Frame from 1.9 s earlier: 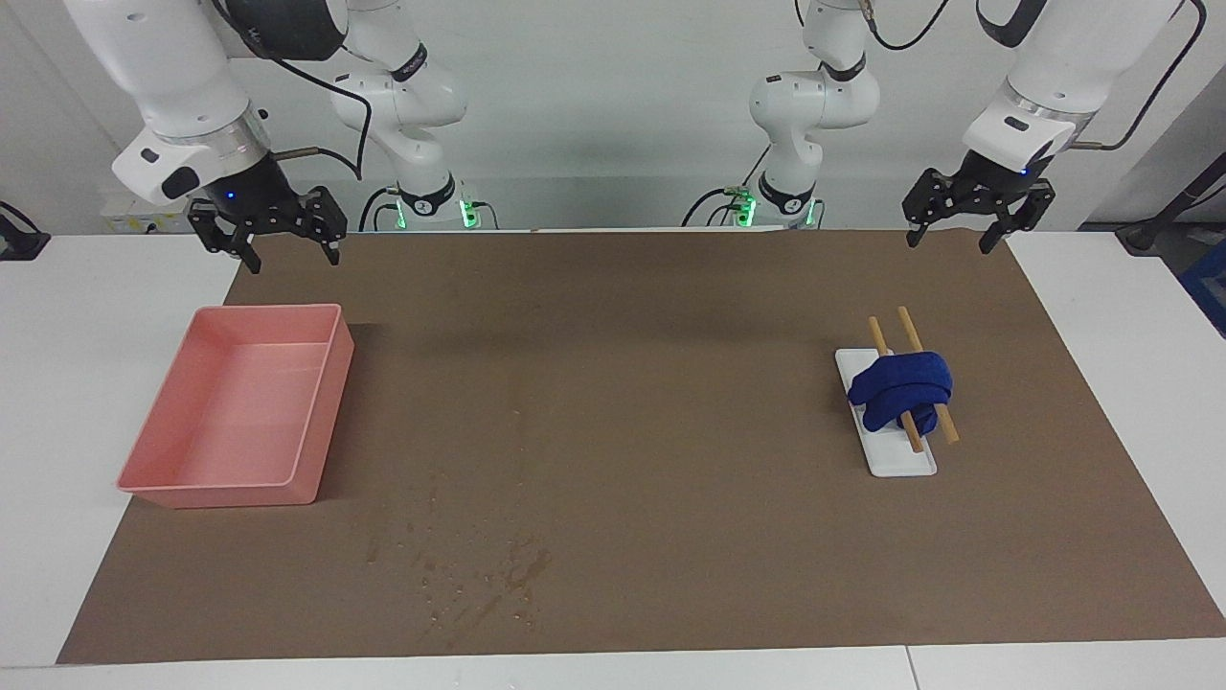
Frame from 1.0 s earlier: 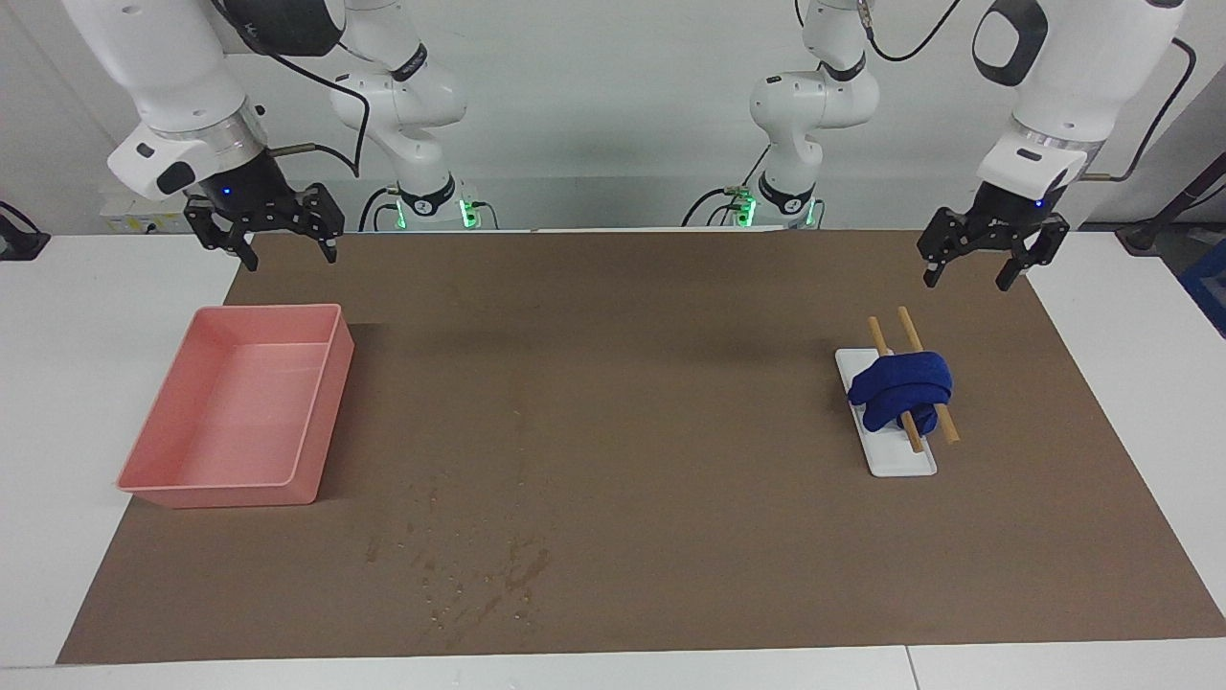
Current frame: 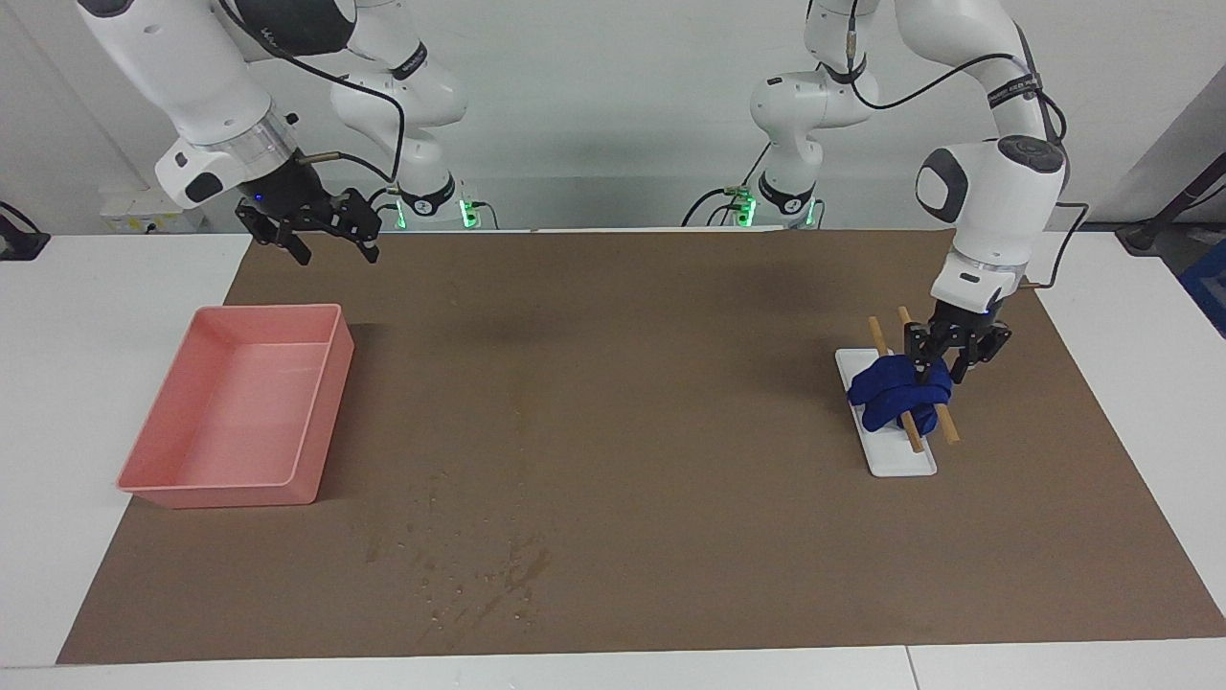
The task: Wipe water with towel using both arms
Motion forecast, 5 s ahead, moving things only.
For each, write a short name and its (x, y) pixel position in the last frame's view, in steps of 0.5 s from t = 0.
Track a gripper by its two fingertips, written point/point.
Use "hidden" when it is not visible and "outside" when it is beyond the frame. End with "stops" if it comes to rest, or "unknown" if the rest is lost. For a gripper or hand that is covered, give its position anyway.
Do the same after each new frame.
blue towel: (900, 389) (900, 389) (901, 379) (792, 319) (682, 299) (592, 301) (546, 279) (535, 274) (524, 259) stops
robot's left gripper: (925, 382)/(959, 381) (938, 382)/(948, 382) (938, 344)/(944, 343) (830, 302)/(831, 298) (711, 282)/(710, 277) (626, 278)/(623, 273) (555, 248)/(553, 243) (548, 247)/(546, 242) (522, 224)/(520, 220) stops
robot's right gripper: (310, 259)/(373, 257) (322, 257)/(382, 259) (328, 258)/(386, 259) (326, 258)/(384, 259) (351, 252)/(402, 257) (440, 247)/(459, 270) (519, 245)/(533, 276) (508, 250)/(519, 281) (518, 252)/(527, 282) (526, 264)/(532, 279) (527, 270)/(530, 275)

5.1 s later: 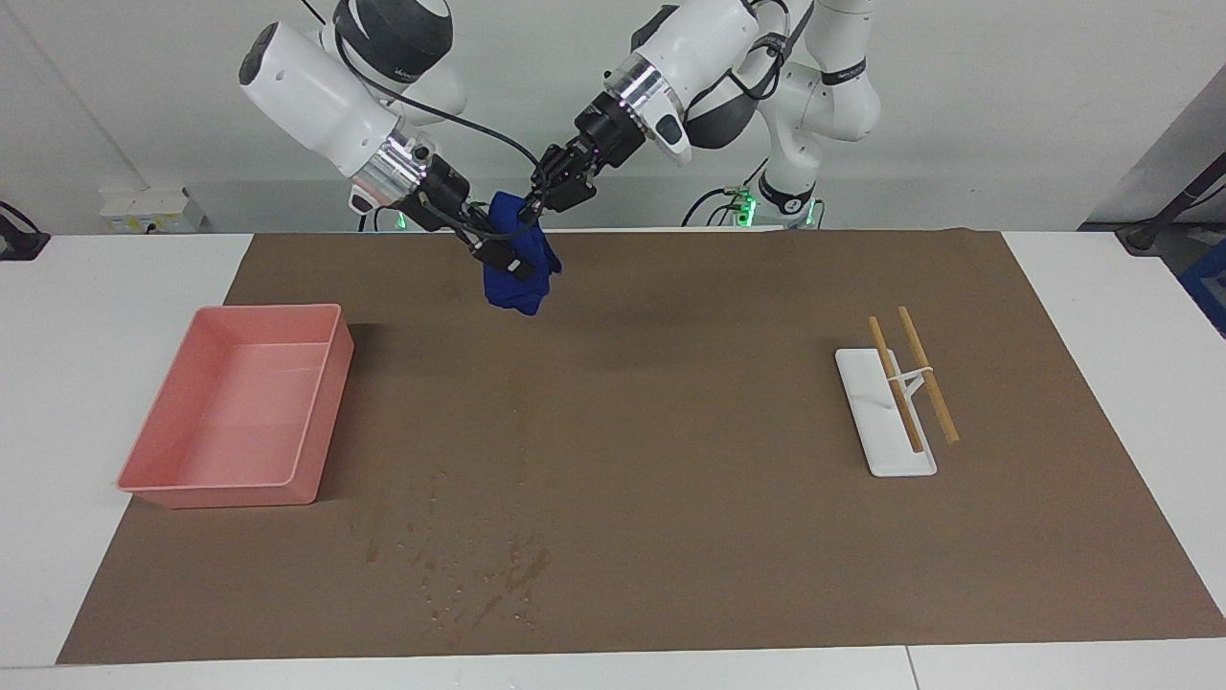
blue towel: (519, 255) (514, 255) (495, 264) (472, 314) (487, 351) (501, 381) (519, 390) (534, 383) (527, 368) (529, 350) (541, 332)
robot's left gripper: (523, 225)/(518, 218) (622, 274)/(606, 255) (717, 317)/(737, 304) (817, 297)/(876, 294) (914, 259)/(980, 261) (902, 243)/(968, 246) (895, 228)/(961, 232) stops
robot's right gripper: (527, 271)/(530, 275) (529, 266)/(533, 270) (503, 267)/(510, 269) (478, 323)/(487, 323) (501, 380)/(509, 380) (507, 395)/(516, 396) (535, 396)/(542, 398) (546, 387)/(553, 389) (539, 370)/(546, 372) (540, 350)/(547, 352) (550, 332)/(557, 334)

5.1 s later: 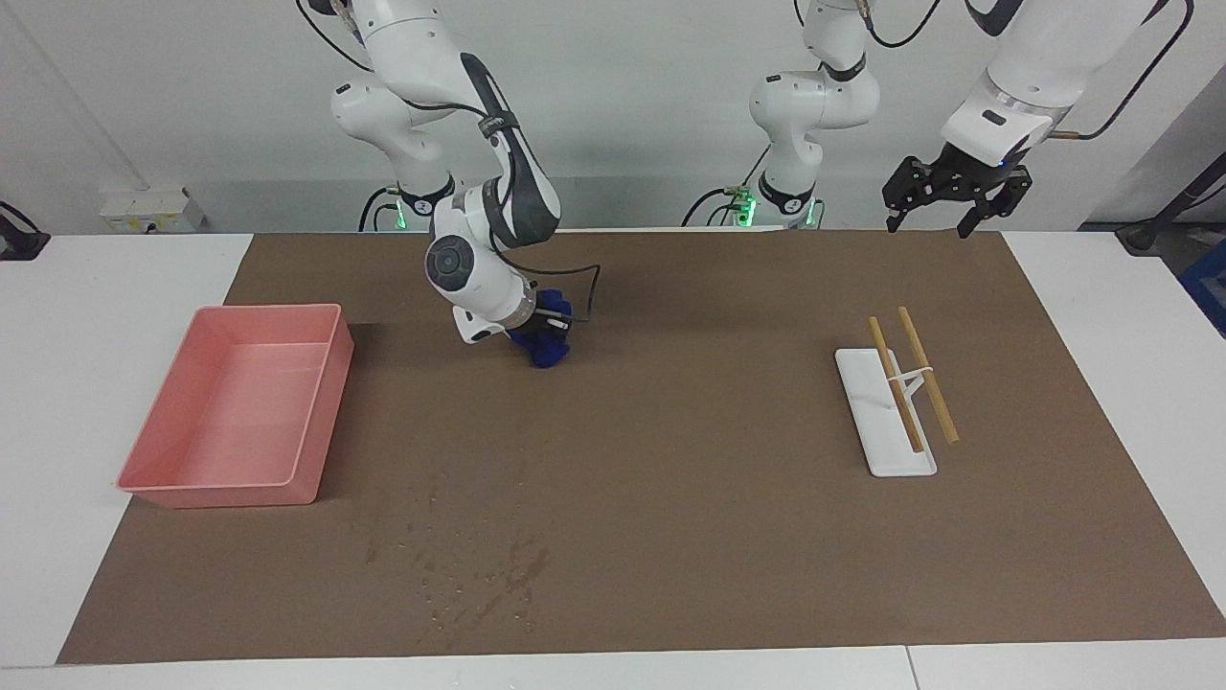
blue towel: (542, 330) (530, 351) (516, 385) (509, 407) (467, 440) (368, 367) (241, 311) (238, 341) (275, 374) (285, 383) (285, 383)
robot's right gripper: (550, 333)/(557, 335) (520, 371)/(527, 372) (525, 399)/(533, 400) (515, 433)/(524, 434) (460, 444)/(469, 444) (370, 372)/(381, 371) (238, 317)/(250, 315) (239, 356)/(250, 353) (214, 352)/(261, 341) (204, 276)/(275, 257) (239, 213)/(312, 198)

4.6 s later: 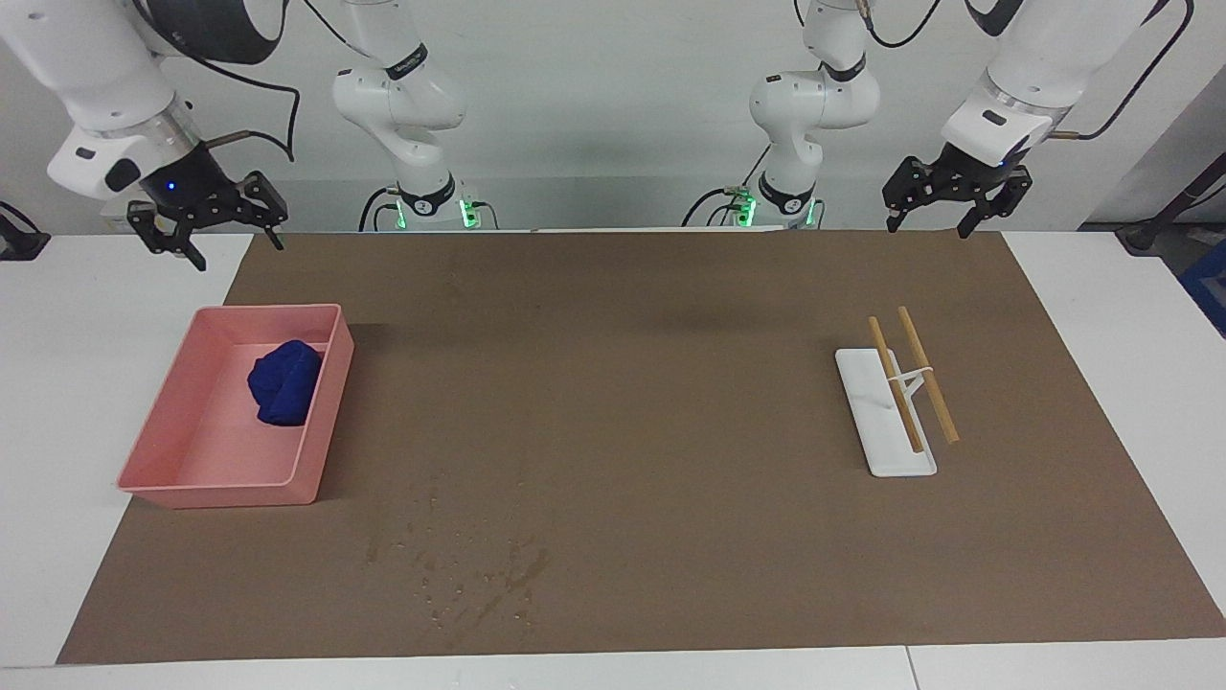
robot's right gripper: (205, 263)/(277, 244) (246, 212)/(319, 198) (260, 218)/(334, 202) (273, 235)/(349, 220) (269, 248)/(345, 232) (274, 244)/(349, 230) (269, 243)/(345, 231) (268, 244)/(344, 231) (278, 245)/(352, 232) stops

